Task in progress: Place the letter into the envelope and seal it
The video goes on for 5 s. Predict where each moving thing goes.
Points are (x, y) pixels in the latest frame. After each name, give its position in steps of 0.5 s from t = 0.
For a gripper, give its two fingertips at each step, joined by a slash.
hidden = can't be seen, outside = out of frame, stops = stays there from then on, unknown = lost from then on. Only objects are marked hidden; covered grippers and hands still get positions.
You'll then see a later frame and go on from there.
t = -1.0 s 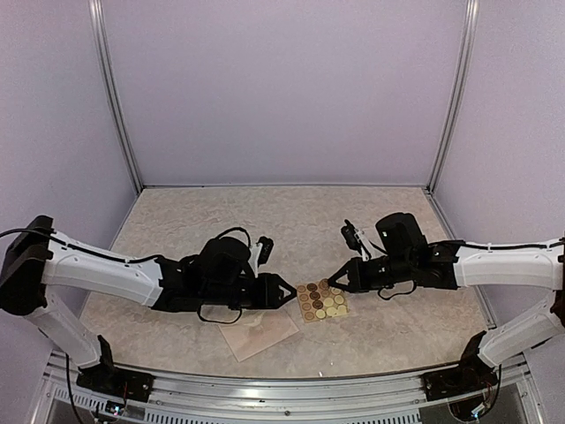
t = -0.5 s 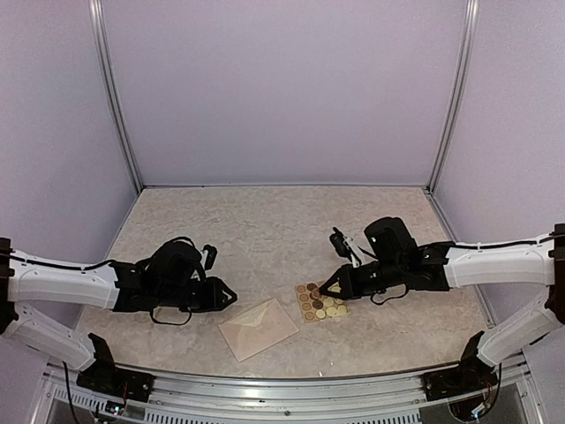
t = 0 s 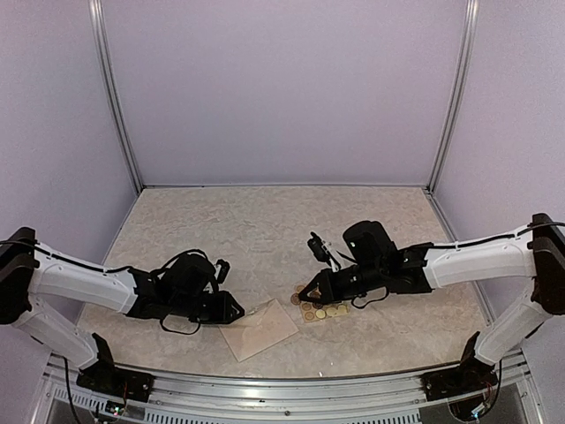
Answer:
round brown seal sticker: (296, 299) (280, 311) (265, 321) (261, 327) stops
robot's left gripper: (237, 313)/(243, 312) (244, 324)/(250, 324) (245, 323)/(250, 323) (245, 323)/(250, 323) (245, 323)/(250, 323) (245, 323)/(250, 323) (245, 323)/(250, 323) (252, 320)/(256, 320) (260, 328)/(262, 328) (260, 328)/(261, 328) (254, 321)/(256, 321)
robot's right gripper: (300, 297)/(300, 297) (284, 309)/(284, 309) (268, 318)/(268, 318) (265, 324)/(265, 324) (265, 326)/(265, 326) (265, 325)/(265, 325) (266, 326)/(266, 326) (265, 326)/(265, 326) (265, 326)/(265, 326) (266, 322)/(272, 322) (271, 321)/(271, 321)

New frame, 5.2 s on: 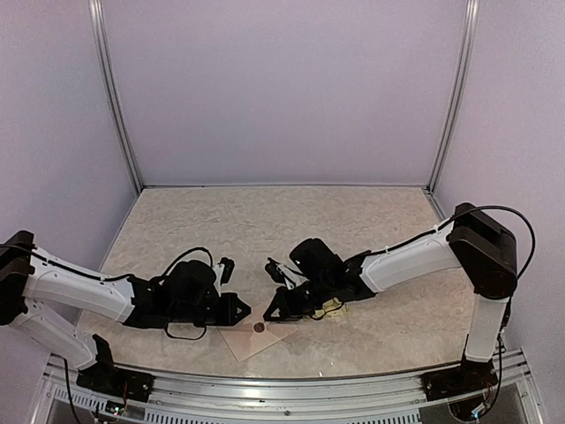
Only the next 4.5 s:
sheet of round stickers: (320, 299) (320, 299) (320, 299) (321, 299) (325, 300) (330, 302) stops
robot's left gripper: (248, 310)/(250, 310) (246, 325)/(247, 325) (247, 324)/(248, 324) (247, 324)/(248, 324) (247, 324)/(248, 324) (248, 325)/(248, 325) (247, 324)/(248, 325) (232, 264)/(257, 261) (155, 229)/(179, 218) (96, 233)/(121, 219)
robot's right gripper: (265, 318)/(265, 318) (254, 321)/(254, 321) (255, 324)/(255, 324) (259, 329)/(259, 329) (263, 327)/(264, 327) (268, 325)/(268, 325) (276, 321)/(276, 321) (272, 276)/(293, 274) (352, 234)/(378, 236) (424, 231)/(452, 233)

